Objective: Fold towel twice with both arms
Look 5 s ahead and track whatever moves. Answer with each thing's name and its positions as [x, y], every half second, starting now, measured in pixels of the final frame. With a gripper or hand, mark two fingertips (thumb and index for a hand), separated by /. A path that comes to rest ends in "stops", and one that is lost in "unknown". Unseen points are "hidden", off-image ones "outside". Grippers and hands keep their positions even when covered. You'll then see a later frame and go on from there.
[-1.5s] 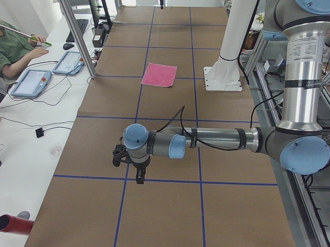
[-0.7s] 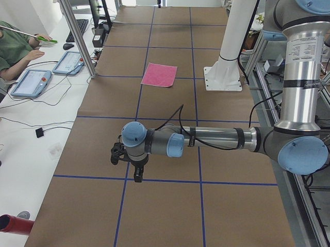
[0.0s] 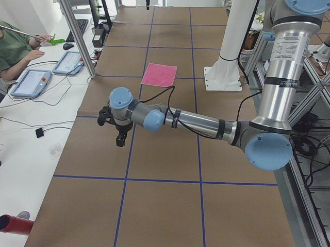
long stick with green claw: [34, 37] [35, 37] [36, 37] [37, 37] [37, 37] [37, 37] [37, 37] [39, 37] [40, 39] [41, 40] [41, 42]
hand on the right: [44, 39]/[52, 37] [31, 29]/[35, 26] [19, 19]/[18, 16] [6, 8]/[2, 5] [5, 8]/[1, 5] [5, 8]/[1, 5] [7, 11]/[3, 8] [20, 27]/[16, 25] [23, 31]/[19, 29] stops
robot's left gripper: [123, 144]/[129, 128] [137, 112]/[139, 99] [152, 92]/[151, 81] [164, 84]/[162, 74] [170, 86]/[167, 77] [171, 86]/[168, 77] [171, 86]/[169, 78] [170, 86]/[169, 79] [170, 82]/[170, 82] [169, 81]/[169, 81] [165, 75]/[165, 75]
robot's right gripper: [149, 11]/[149, 7] [149, 16]/[148, 13] [151, 21]/[150, 18] [152, 27]/[153, 24] [152, 30]/[153, 28] [152, 31]/[153, 29] [152, 31]/[153, 29] [152, 31]/[153, 29] [154, 33]/[155, 31] [156, 36]/[157, 33] [160, 46]/[162, 43]

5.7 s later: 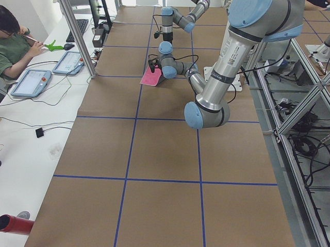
robot's right gripper: [168, 58]/[171, 54] [174, 64]/[178, 60] [174, 66]/[179, 62] [175, 67]/[179, 63] [175, 67]/[179, 63] [174, 67]/[179, 63] [172, 67]/[178, 64] [171, 68]/[176, 65] [172, 69]/[177, 66] [173, 69]/[177, 68] [175, 69]/[175, 69]

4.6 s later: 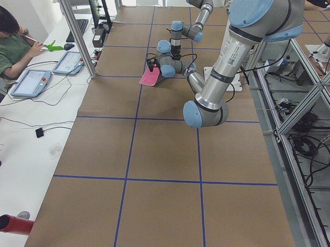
pink and grey towel: [156, 75] [155, 74] [154, 74] [152, 74] [151, 74] stops
robot's left gripper: [161, 74]/[161, 74] [161, 74]/[161, 74] [158, 74]/[158, 74] [155, 75]/[155, 75] [149, 76]/[149, 76] [145, 77]/[145, 77] [143, 78]/[143, 78] [142, 79]/[142, 79] [142, 80]/[142, 80] [142, 79]/[142, 79] [143, 80]/[141, 77]
robot's right gripper: [173, 69]/[177, 68] [175, 68]/[175, 68] [169, 65]/[170, 65] [164, 62]/[164, 62] [158, 63]/[159, 63] [155, 62]/[155, 62] [154, 62]/[154, 62] [154, 63]/[154, 63] [153, 63]/[154, 63] [153, 63]/[153, 63] [151, 63]/[155, 62]

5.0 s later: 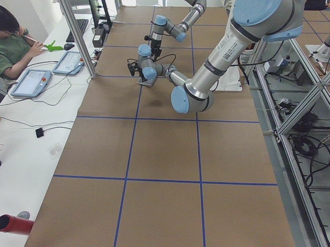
pink and grey towel: [148, 75] [148, 75] [148, 75] [148, 75] [148, 75] [148, 75] [148, 75] [148, 75] [150, 75] [155, 76] [160, 77]
long stick with green claw: [41, 43] [41, 43] [41, 43] [41, 43] [41, 43] [40, 43] [39, 43] [39, 42] [37, 40] [31, 32] [27, 26]
hand on the right: [24, 33]/[20, 33] [24, 33]/[20, 33] [24, 33]/[20, 33] [23, 32]/[18, 31] [21, 31]/[17, 29] [19, 30]/[15, 27] [17, 28]/[14, 25] [19, 28]/[15, 24] [22, 28]/[17, 24] [20, 27]/[15, 25] [18, 25]/[14, 24]
robot's left gripper: [143, 80]/[141, 77] [142, 82]/[139, 74] [138, 80]/[134, 72] [138, 81]/[134, 73] [138, 81]/[134, 73] stops
robot's right gripper: [151, 63]/[155, 62] [148, 61]/[156, 60] [152, 62]/[160, 61] [155, 62]/[164, 60] [157, 65]/[166, 63] [157, 65]/[164, 64] [157, 66]/[162, 65] [158, 66]/[161, 65] [160, 66]/[160, 66] [165, 66]/[165, 66] [175, 72]/[175, 71]

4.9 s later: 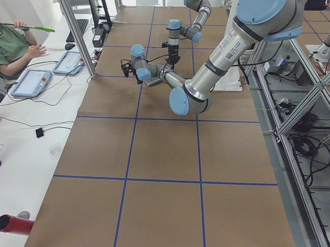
pink and grey towel: [159, 77] [162, 79] [165, 81] [167, 83] stops
long stick with green claw: [27, 27] [26, 24] [25, 21] [24, 19] [25, 20] stops
hand on the right: [18, 27]/[13, 26] [18, 22]/[15, 19] [18, 16]/[17, 12] [19, 12]/[18, 7] [18, 13]/[18, 7] [18, 13]/[17, 7] [18, 13]/[16, 7] [17, 14]/[15, 7] stops
robot's left gripper: [139, 83]/[135, 75] [139, 84]/[135, 76] [139, 84]/[135, 76] [137, 84]/[133, 75] [134, 86]/[129, 78] [146, 91]/[142, 80] [168, 90]/[164, 79] [180, 92]/[176, 82] [182, 92]/[179, 84] [181, 88]/[180, 87] [181, 79]/[181, 79]
robot's right gripper: [172, 70]/[172, 69] [179, 77]/[179, 77] [176, 81]/[180, 79] [170, 74]/[179, 73] [162, 60]/[170, 59] [152, 52]/[158, 50] [148, 50]/[153, 48] stops

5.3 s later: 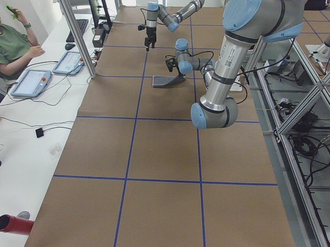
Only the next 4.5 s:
pink and grey towel: [169, 81] [163, 82] [159, 82] [158, 82] [157, 82] [156, 82] [155, 82] [154, 83] stops
robot's left gripper: [180, 75]/[180, 75] [170, 75]/[170, 74] [162, 76]/[162, 76] [160, 73]/[160, 73] [155, 74]/[155, 74] [152, 75]/[152, 75] [151, 75]/[151, 75] [149, 77]/[149, 77] stops

